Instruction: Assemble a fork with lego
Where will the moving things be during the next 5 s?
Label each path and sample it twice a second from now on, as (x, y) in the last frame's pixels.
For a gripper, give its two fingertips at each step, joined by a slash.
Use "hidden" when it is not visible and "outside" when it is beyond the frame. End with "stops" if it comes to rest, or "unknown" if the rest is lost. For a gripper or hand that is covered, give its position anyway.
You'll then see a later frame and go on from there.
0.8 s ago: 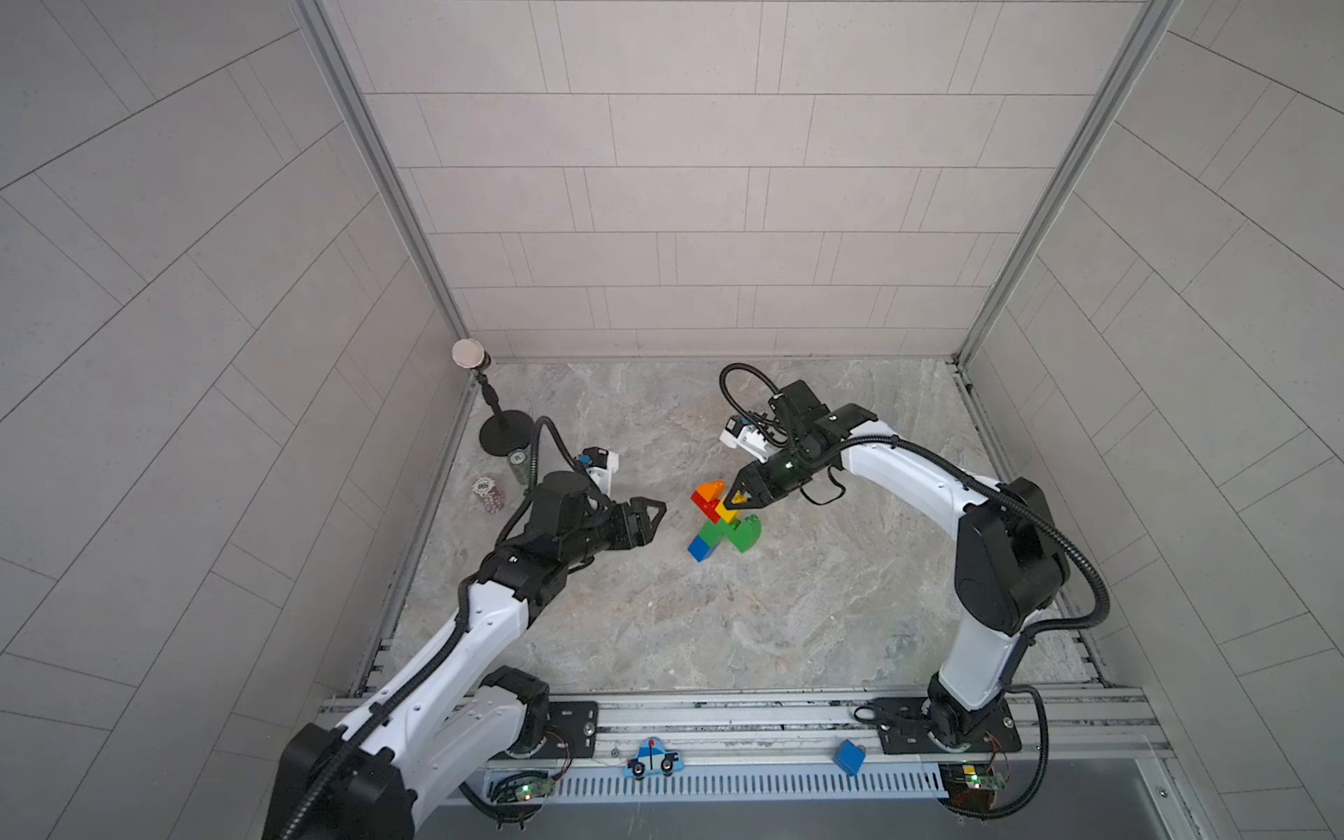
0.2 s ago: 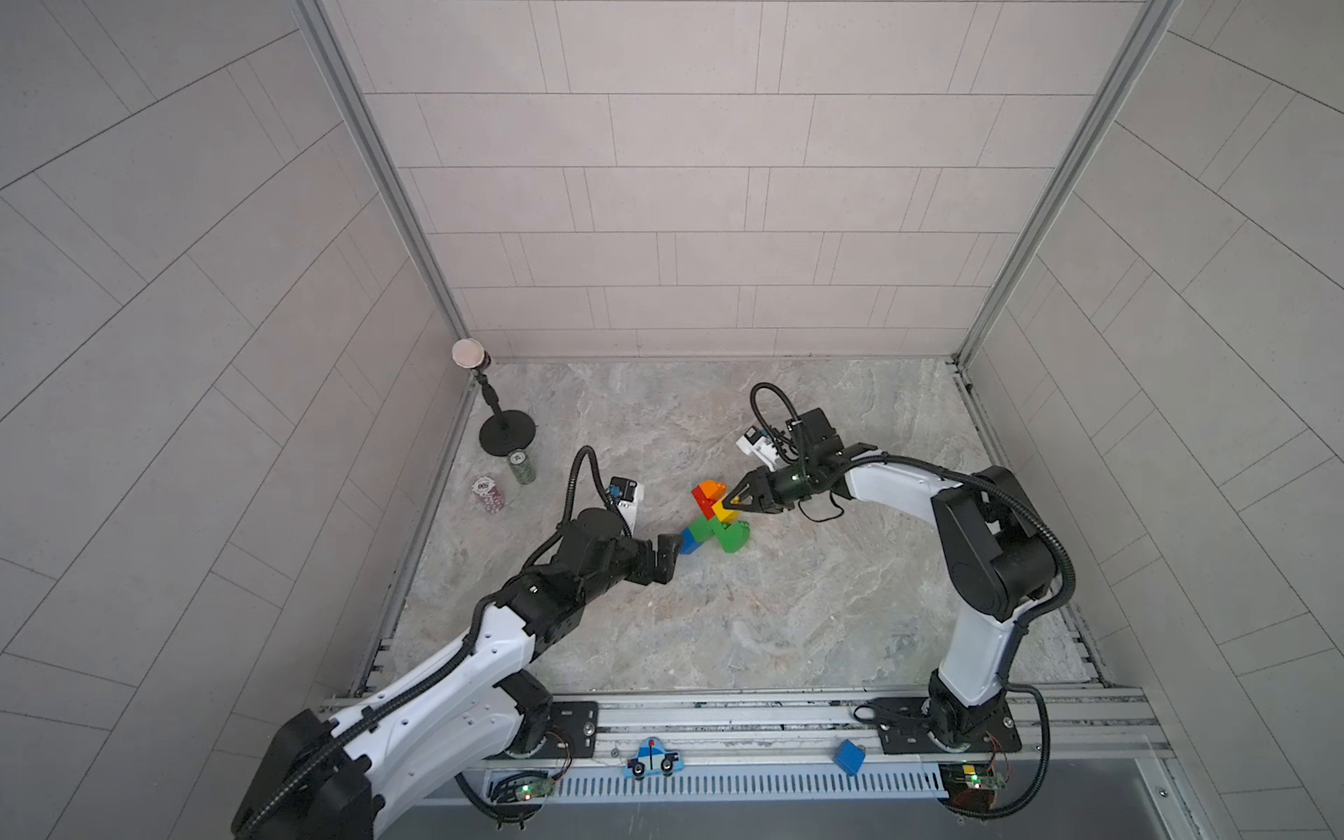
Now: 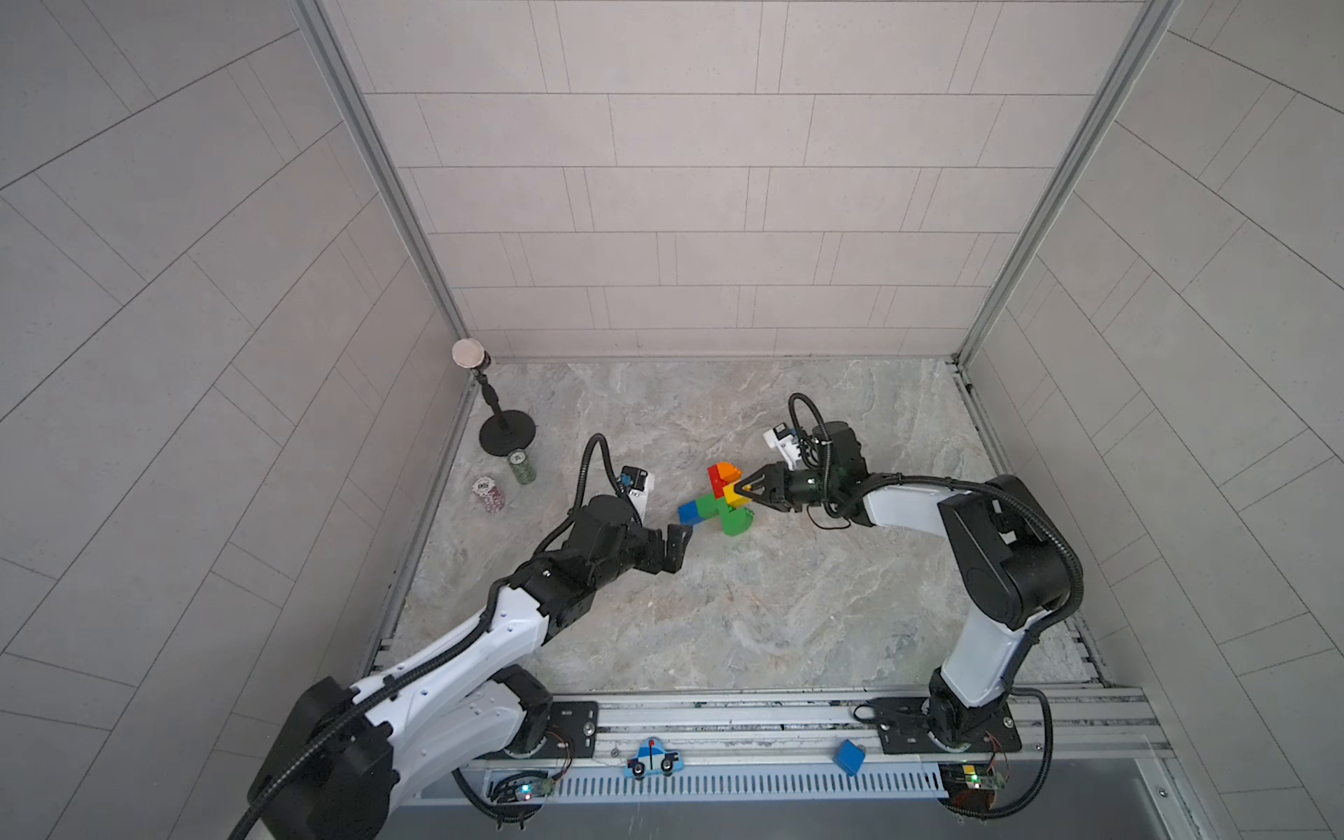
left gripper: (678, 571)/(693, 527) (678, 562)/(693, 519) (677, 560)/(692, 518) (675, 561)/(690, 519) (678, 535)/(686, 499) (680, 518)/(687, 487) (684, 525)/(692, 494) (695, 549)/(702, 513) (677, 554)/(681, 511) (567, 530)/(610, 497) (499, 489)/(574, 472)
right gripper: (735, 485)/(737, 493) (730, 479)/(734, 487) (727, 487)/(733, 495) (727, 493)/(734, 504) (736, 491)/(742, 499) (762, 503)/(774, 518) (786, 517)/(804, 541) (795, 524)/(813, 549) (820, 519)/(832, 551) (862, 500)/(863, 538) (865, 484)/(865, 518)

